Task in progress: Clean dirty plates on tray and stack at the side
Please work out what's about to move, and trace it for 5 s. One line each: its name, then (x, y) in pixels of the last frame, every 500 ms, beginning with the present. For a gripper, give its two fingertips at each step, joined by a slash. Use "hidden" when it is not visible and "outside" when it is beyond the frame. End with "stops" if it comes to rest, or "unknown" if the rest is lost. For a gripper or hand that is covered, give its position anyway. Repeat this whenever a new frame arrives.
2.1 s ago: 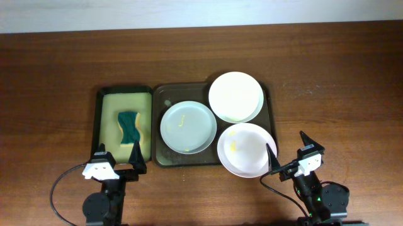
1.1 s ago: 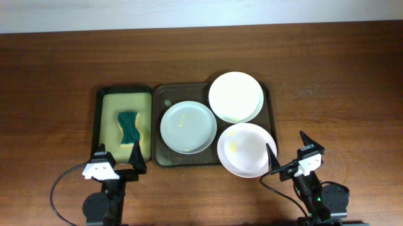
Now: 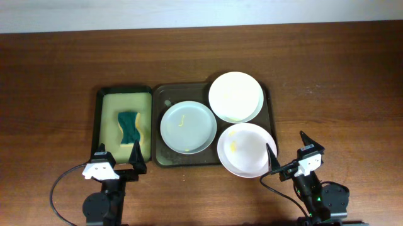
robot's left gripper: (104, 145)/(136, 142) (104, 145)/(136, 142) (104, 145)/(136, 142) (104, 145)/(136, 142) (104, 145)/(136, 142) (104, 145)/(136, 142) (104, 145)/(136, 142) (104, 145)/(136, 142) (117, 145)/(148, 148) (102, 129)/(129, 125) (111, 119)/(134, 114)
robot's right gripper: (268, 144)/(299, 132) (268, 144)/(299, 132) (268, 144)/(299, 132) (268, 144)/(299, 132) (268, 144)/(299, 132) (268, 144)/(299, 132) (268, 144)/(299, 132) (268, 144)/(299, 132) (266, 146)/(292, 137) (266, 99)/(282, 105) (218, 125)/(238, 125)

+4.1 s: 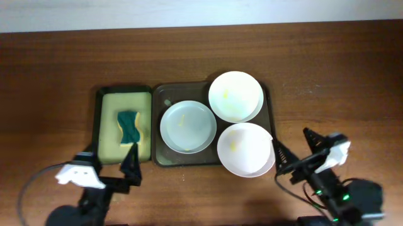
green and yellow sponge: (130, 128) (130, 128) (130, 128) (130, 128) (130, 129) (130, 129) (130, 130) (113, 97) (105, 80) (113, 92) (135, 108)
robot's left gripper: (103, 141)/(139, 143) (119, 125)/(119, 125) (108, 119)/(135, 113) (107, 120)/(130, 114) (109, 121)/(128, 116) (110, 129)/(130, 123) (121, 131)/(136, 126) (123, 117)/(123, 117) (108, 83)/(108, 83) (117, 107)/(117, 107) (163, 96)/(163, 96)
robot's right gripper: (274, 138)/(303, 128) (257, 107)/(266, 109) (221, 121)/(241, 122) (214, 121)/(226, 121) (213, 128)/(218, 128) (213, 126)/(213, 126) stops

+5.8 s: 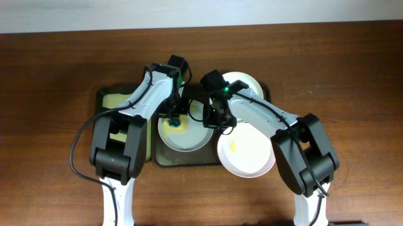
green and yellow sponge: (174, 119) (176, 122) (188, 122) (169, 115) (108, 107) (92, 115) (78, 122) (78, 122) (79, 122) (80, 122) (83, 120)
light blue plate: (186, 125) (187, 129) (182, 124) (180, 122) (181, 119) (151, 110) (128, 97) (143, 77) (214, 73) (285, 70) (299, 70)
robot's left gripper: (174, 119)/(174, 119) (177, 126)/(177, 126) (190, 124)/(190, 124) (167, 113)/(167, 113) (112, 105)/(112, 105) (100, 119)/(100, 119) (76, 123)/(76, 123) (76, 123)/(76, 123) (76, 123)/(76, 123) (80, 123)/(80, 123) (83, 122)/(83, 122)
robot's right gripper: (213, 126)/(213, 126) (213, 126)/(213, 126) (209, 125)/(209, 125) (207, 125)/(207, 125) (202, 125)/(209, 125) (202, 107)/(202, 107) (144, 86)/(145, 86) (135, 66)/(135, 66) (153, 81)/(153, 81) (353, 94)/(353, 94) (314, 71)/(330, 78)

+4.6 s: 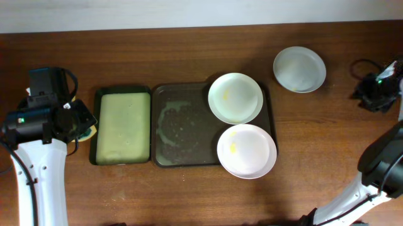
green and yellow sponge: (81, 122) (84, 120) (86, 122) (96, 119) (101, 118) (101, 118) (101, 118) (110, 117) (119, 116) (136, 111) (153, 106)
light blue plate: (299, 70) (303, 76) (321, 111) (324, 117) stops
greenish white plate: (236, 97) (236, 97) (236, 97) (236, 97) (236, 97) (198, 108) (190, 125) stops
pale pink plate: (247, 150) (247, 150) (247, 150) (247, 150) (247, 150) (247, 150) (247, 150) (251, 131) (254, 112) stops
robot's left gripper: (80, 123)/(80, 123) (83, 122)/(83, 122) (86, 124)/(86, 124) (98, 120)/(98, 120) (103, 121)/(103, 121) (103, 121)/(103, 121) (103, 122)/(103, 122) (105, 124)/(105, 124) (119, 119)/(119, 119) (161, 108)/(161, 108) (162, 106)/(162, 106)
robot's right gripper: (351, 98)/(358, 104) (315, 76)/(329, 82) (340, 123)/(341, 123) (298, 89)/(307, 95) (255, 90)/(266, 89) (225, 103)/(225, 103) (254, 117)/(267, 115) (275, 155)/(276, 155) (279, 115)/(285, 116) (222, 120)/(231, 120) (214, 125)/(218, 125)

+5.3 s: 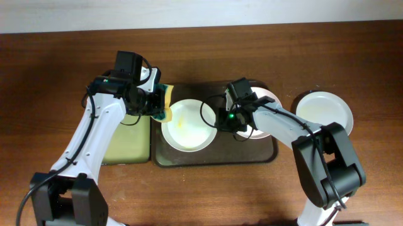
green and yellow sponge: (163, 103) (169, 110) (176, 117) (182, 125) (198, 128) (155, 121) (97, 115) (96, 120) (78, 124) (77, 126) (90, 123)
greenish white plate: (190, 125) (192, 125) (193, 126) (195, 126) (194, 128) (193, 130) (196, 122) (166, 110) (127, 97) (169, 96) (255, 107)
robot's left gripper: (162, 106)/(162, 106) (172, 115)/(172, 115) (172, 116)/(172, 116) (183, 123)/(183, 123) (180, 111)/(180, 111) (180, 119)/(180, 119) (98, 125)/(98, 125) (90, 123)/(90, 123) (67, 129)/(67, 129) (67, 133)/(67, 133) (97, 124)/(97, 124)
robot's right gripper: (216, 126)/(218, 126) (216, 126)/(218, 127) (215, 127)/(219, 128) (220, 127)/(221, 127) (219, 127)/(219, 127) (212, 127)/(221, 128) (221, 135)/(221, 135) (188, 93)/(189, 93) (143, 90)/(143, 90) (148, 90)/(148, 90) (326, 95)/(326, 95)

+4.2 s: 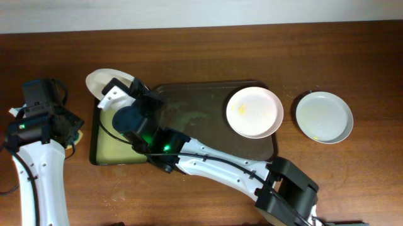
green and yellow sponge: (69, 127) (82, 125) (96, 122) (101, 121) (101, 122) (101, 122) (124, 117) (154, 112) (175, 114) (192, 120) (191, 122)
light blue plate: (324, 117) (324, 117) (324, 117) (322, 118) (319, 118) (317, 118) stops
greenish white plate: (117, 90) (203, 101) (290, 112) (322, 117) (318, 117) stops
pale pink plate: (254, 112) (254, 112) (254, 112) (254, 112) (253, 113) (247, 116) (223, 126) (214, 128) stops
robot's left gripper: (64, 131)/(64, 131) (75, 130)/(75, 130) (102, 123)/(102, 123) (102, 124)/(102, 124) (102, 125)/(102, 125) (102, 125)/(102, 125) (125, 120)/(125, 120) (139, 117)/(139, 117) (186, 117)/(186, 117) (193, 121)/(193, 121) (212, 130)/(212, 130)
robot's right gripper: (137, 79)/(137, 79) (177, 84)/(177, 84) (359, 125)/(359, 125) (334, 121)/(336, 123) (288, 117)/(291, 119) (279, 122)/(284, 123) (236, 132)/(244, 132) (242, 123)/(243, 123) (237, 130)/(238, 130) (237, 129)/(238, 129) (243, 128)/(243, 128)

